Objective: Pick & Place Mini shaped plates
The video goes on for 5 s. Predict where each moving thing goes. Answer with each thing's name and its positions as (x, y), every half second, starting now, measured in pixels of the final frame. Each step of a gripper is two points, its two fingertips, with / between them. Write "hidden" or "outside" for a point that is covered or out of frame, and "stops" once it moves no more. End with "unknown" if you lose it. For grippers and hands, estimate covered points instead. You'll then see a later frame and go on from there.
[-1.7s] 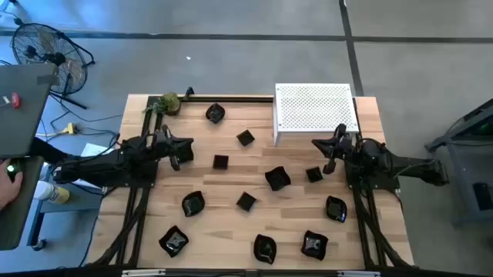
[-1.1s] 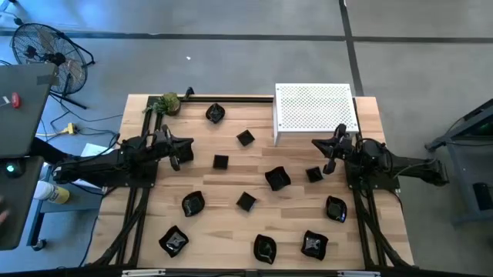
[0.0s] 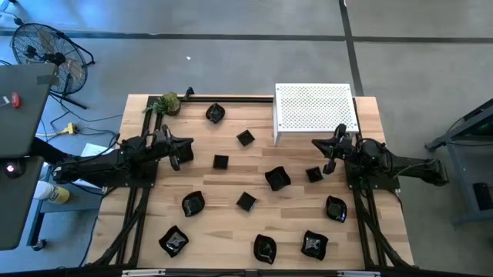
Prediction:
small black square plate: (314, 175) (314, 175) (314, 175) (314, 175) (314, 175) (314, 175) (314, 175) (313, 175) (313, 175) (303, 174) (293, 169)
robot's left gripper: (194, 141)/(194, 141) (194, 141)/(194, 141) (191, 135)/(191, 135) (195, 133)/(195, 133) (197, 130)/(197, 130) (195, 126)/(195, 126) stops
robot's right gripper: (312, 141)/(312, 140) (312, 141)/(312, 140) (315, 134)/(315, 133) (319, 133)/(319, 132) (331, 122)/(331, 121) (304, 148)/(304, 148) (311, 170)/(313, 169) (317, 171)/(323, 170) (315, 174)/(317, 174) (310, 174)/(311, 174) (293, 170)/(293, 170)

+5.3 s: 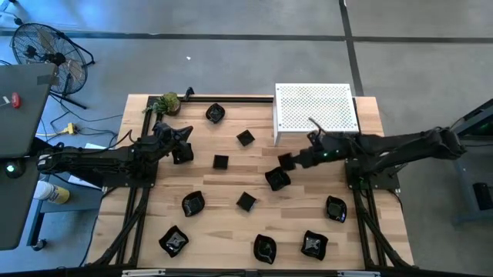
small black square plate: (287, 162) (297, 117) (295, 90) (289, 90) stops
robot's left gripper: (193, 127)/(193, 127) (193, 127)/(193, 127) (193, 127)/(193, 127) (193, 127)/(193, 127) (193, 127)/(193, 127) (193, 130)/(193, 130) (197, 131)/(197, 131) (200, 135)/(200, 135) (203, 141)/(203, 141) stops
robot's right gripper: (289, 158)/(289, 158) (301, 113)/(301, 113) (297, 87)/(298, 88) (294, 89)/(295, 89) (297, 90)/(298, 90) (296, 89)/(299, 90) (304, 83)/(305, 83) (286, 97)/(287, 97) (282, 144)/(282, 144) (293, 173)/(295, 172) (292, 173)/(294, 172)

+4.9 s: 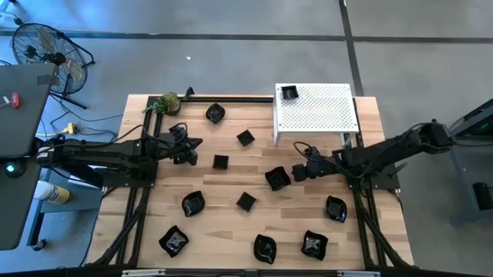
black wavy-edged plate: (277, 178) (277, 178) (279, 178) (274, 178) (289, 135) (308, 104) (319, 90) stops
robot's right gripper: (291, 173)/(294, 172) (285, 176)/(288, 174) (286, 179)/(289, 177) (281, 177)/(281, 177) (292, 133)/(292, 133) (325, 91)/(326, 91) (328, 87)/(328, 87) (329, 89)/(330, 89) (330, 90)/(332, 88) (327, 84)/(327, 84) (299, 113)/(299, 113)

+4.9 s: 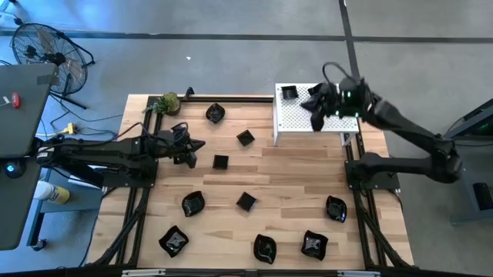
black leaf-shaped plate: (265, 249) (265, 249) (265, 249) (265, 249) (265, 249) (265, 249) (268, 244) (272, 236) (284, 210) (298, 175) (297, 172)
robot's left gripper: (205, 142)/(205, 142) (202, 154)/(202, 154) (201, 154)/(201, 154) (201, 154)/(201, 154) (200, 154)/(200, 154) (200, 154)/(200, 154) (200, 154)/(200, 154) (201, 154)/(201, 154) (202, 149)/(202, 149) stops
robot's right gripper: (300, 106)/(300, 106) (295, 134)/(295, 134) (297, 175)/(297, 174) (281, 232)/(282, 227) (274, 239)/(276, 236) (273, 238)/(275, 236) (270, 244)/(271, 241) (269, 244)/(269, 244) (296, 191)/(296, 191) (297, 165)/(296, 165) (297, 160)/(297, 155)

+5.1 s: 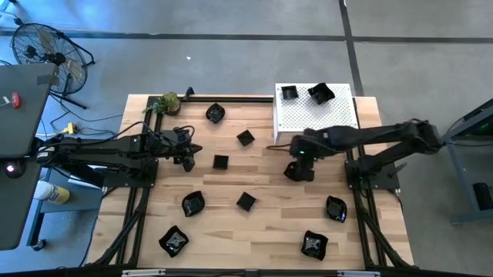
black leaf-shaped plate: (297, 172) (297, 172) (297, 172) (297, 171) (292, 169) (287, 168) (290, 159) (303, 143) stops
robot's right gripper: (297, 163)/(298, 157) (301, 172)/(306, 171) (305, 162)/(308, 159) (303, 168)/(307, 166) (302, 169)/(303, 169) (296, 165)/(296, 165) (309, 125)/(309, 125) (318, 126)/(318, 125) (299, 171)/(299, 171) (303, 151)/(303, 151) (305, 141)/(305, 140)

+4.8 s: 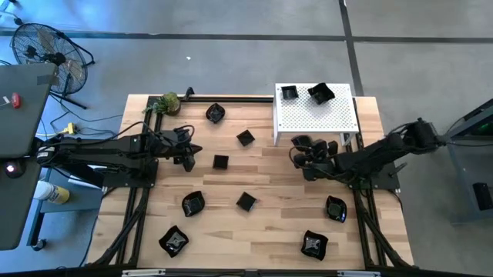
black leaf-shaped plate: (303, 143) (298, 150) (293, 157) (290, 174) (290, 176) (289, 176) (286, 176) (283, 176) (281, 176) stops
robot's right gripper: (304, 143)/(305, 143) (304, 143)/(304, 142) (294, 159)/(295, 159) (294, 181)/(295, 180) (301, 181)/(305, 171) (296, 183)/(297, 169) (294, 183)/(295, 172) (294, 181)/(295, 177) (290, 179)/(290, 179) (283, 184)/(285, 178) (277, 184)/(285, 169)

